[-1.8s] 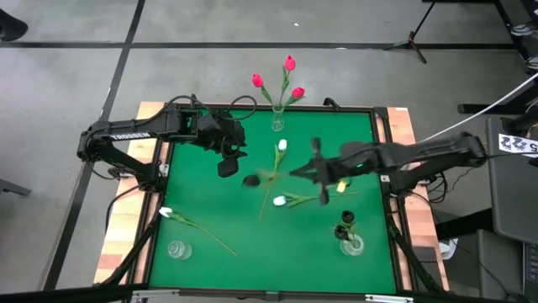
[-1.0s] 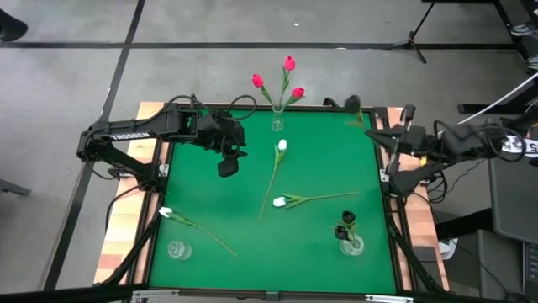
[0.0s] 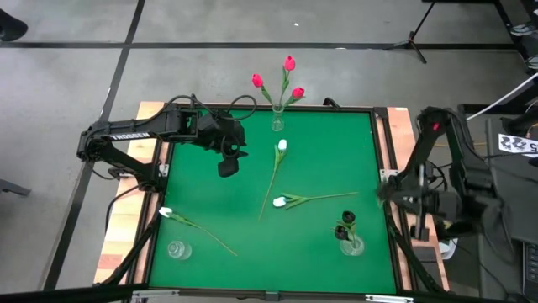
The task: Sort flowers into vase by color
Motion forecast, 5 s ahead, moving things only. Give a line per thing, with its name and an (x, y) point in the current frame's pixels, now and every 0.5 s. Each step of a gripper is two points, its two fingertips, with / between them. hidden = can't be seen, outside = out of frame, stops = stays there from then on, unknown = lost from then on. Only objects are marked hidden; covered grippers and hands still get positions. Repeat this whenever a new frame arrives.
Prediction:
black tulip: (386, 194) (361, 207) (353, 157) (358, 157) (363, 158) (372, 190) (388, 215) (440, 215) (430, 185) (406, 148) (389, 124)
robot's left gripper: (246, 146)/(247, 154) (250, 144)/(251, 153) (250, 144)/(251, 152) (249, 142)/(251, 150) (248, 139)/(251, 147) (247, 136)/(251, 143) (247, 129)/(252, 135) (251, 128)/(257, 132) (258, 116)/(264, 119) (259, 119)/(265, 124) (261, 127)/(266, 133)
robot's right gripper: (382, 195)/(382, 195) (366, 212)/(366, 212) (358, 169)/(358, 169) (379, 143)/(379, 143) (365, 171)/(365, 171) (369, 198)/(369, 198) (388, 209)/(388, 209) (422, 205)/(422, 205) (471, 220)/(471, 220) (388, 166)/(388, 166) (398, 134)/(398, 134)

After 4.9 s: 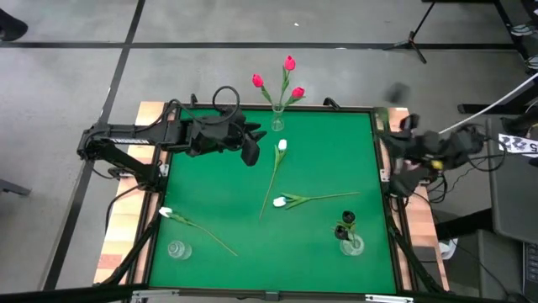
black tulip: (387, 118) (398, 147) (409, 177) (398, 185) (397, 189) (410, 185) (414, 192) (410, 205) (396, 207) (387, 213) (389, 222)
robot's right gripper: (375, 134)/(375, 134) (402, 157)/(402, 157) (393, 186)/(393, 186) (375, 196)/(375, 196) (382, 212)/(382, 212) (384, 206)/(384, 206) (394, 196)/(394, 196) (390, 214)/(390, 214) (387, 217)/(387, 217) (373, 224)/(373, 224) (379, 235)/(379, 235)

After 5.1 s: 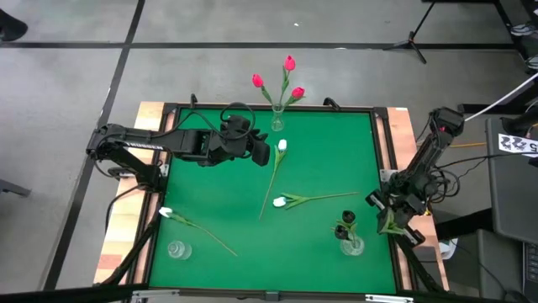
black tulip: (390, 224) (385, 231) (384, 230) (372, 233) (362, 237) (357, 243) (354, 246) stops
robot's left gripper: (260, 130)/(267, 134) (260, 130)/(267, 134) (260, 130)/(267, 134) (260, 130)/(267, 134) (260, 130)/(267, 134) (260, 130)/(267, 135) (260, 130)/(267, 135) (260, 130)/(267, 135) (263, 132)/(270, 136) (267, 138)/(273, 142) (268, 142)/(273, 147)
robot's right gripper: (379, 236)/(379, 236) (375, 240)/(374, 240) (373, 240)/(373, 240) (365, 241)/(365, 241) (358, 244)/(358, 244) (356, 247)/(356, 246) (357, 248)/(356, 247) (365, 254)/(355, 245) (390, 240)/(377, 232) (395, 211)/(386, 203) (366, 178)/(363, 168)

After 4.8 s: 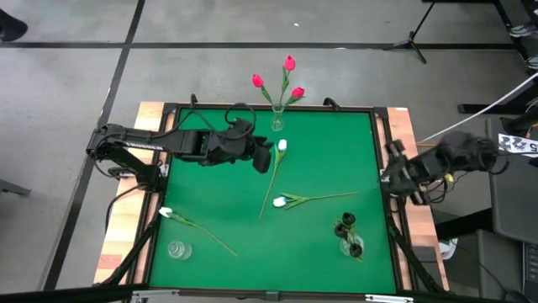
white tulip: (308, 199) (308, 199) (308, 199) (308, 199) (308, 198) (307, 197) (300, 194) (288, 177) (280, 162) (272, 161) (267, 159)
robot's left gripper: (267, 139)/(273, 144) (268, 145)/(273, 151) (265, 148)/(270, 154) (260, 155)/(264, 162) (257, 159)/(261, 166) (257, 159)/(261, 166) (258, 159)/(262, 166) (253, 148)/(257, 156) (237, 168)/(239, 176) (254, 157)/(257, 165) (265, 158)/(267, 166)
robot's right gripper: (381, 193)/(375, 183) (346, 178)/(344, 169) (329, 191)/(322, 179) (319, 199)/(312, 189) (311, 201)/(305, 190) (311, 199)/(308, 190) (307, 196)/(307, 196) (289, 181)/(289, 181) (274, 163)/(273, 163) (264, 165)/(264, 163) (259, 164)/(259, 162)

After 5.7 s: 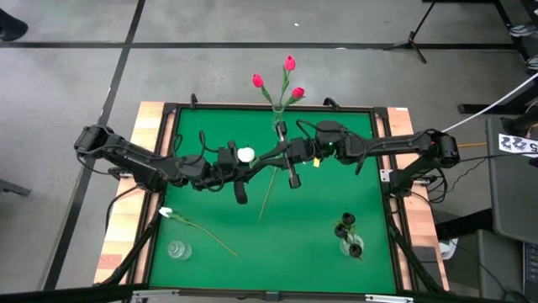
white tulip: (261, 159) (266, 158) (224, 176) (190, 194) (172, 200) (158, 204) (148, 214) (142, 223) (147, 222) (152, 221) (158, 221)
robot's left gripper: (267, 161)/(267, 162) (260, 160)/(260, 161) (227, 193)/(227, 193) (192, 219)/(192, 219) (169, 219)/(169, 219) (166, 222)/(166, 222) (150, 235)/(149, 236) (156, 232)/(155, 232) (162, 229)/(161, 229) (161, 235)/(161, 235) (167, 234)/(167, 234)
robot's right gripper: (257, 165)/(256, 164) (263, 169)/(260, 159) (293, 168)/(285, 151) (295, 170)/(288, 154) (293, 168)/(286, 151) (292, 166)/(286, 150) (283, 147)/(281, 131) (278, 145)/(277, 129) stops

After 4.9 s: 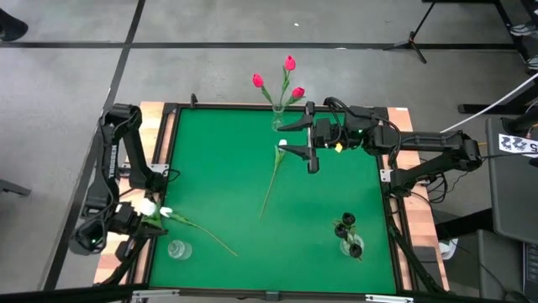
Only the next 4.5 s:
white tulip: (156, 221) (166, 221) (173, 228) (175, 233) stops
robot's left gripper: (167, 233)/(167, 234) (169, 234)/(166, 239) (172, 232)/(165, 244) (166, 228)/(159, 236) (161, 224)/(153, 231) (163, 221)/(155, 229) (166, 216)/(158, 224) stops
robot's right gripper: (278, 146)/(277, 131) (279, 151)/(277, 135) (279, 150)/(277, 134) (264, 142)/(265, 126) (230, 192)/(229, 179) (212, 219)/(212, 206) (204, 226)/(205, 213) (209, 237)/(210, 225) (212, 238)/(212, 226) (220, 233)/(221, 222)

